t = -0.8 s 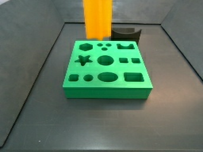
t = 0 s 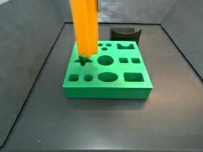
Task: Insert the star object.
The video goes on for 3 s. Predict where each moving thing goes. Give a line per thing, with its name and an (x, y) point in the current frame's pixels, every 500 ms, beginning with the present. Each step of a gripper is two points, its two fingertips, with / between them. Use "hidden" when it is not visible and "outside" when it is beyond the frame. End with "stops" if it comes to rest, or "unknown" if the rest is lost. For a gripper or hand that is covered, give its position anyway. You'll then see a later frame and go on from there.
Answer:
orange star peg: (85, 24) (81, 30) (79, 35) (81, 36) (83, 41) (84, 45) (85, 50)
gripper: (77, 10)/(98, 12) (73, 18)/(94, 20) (71, 24)/(91, 27) (73, 25)/(92, 29) (76, 30)/(94, 34) (77, 36)/(95, 40) (78, 41)/(96, 45)

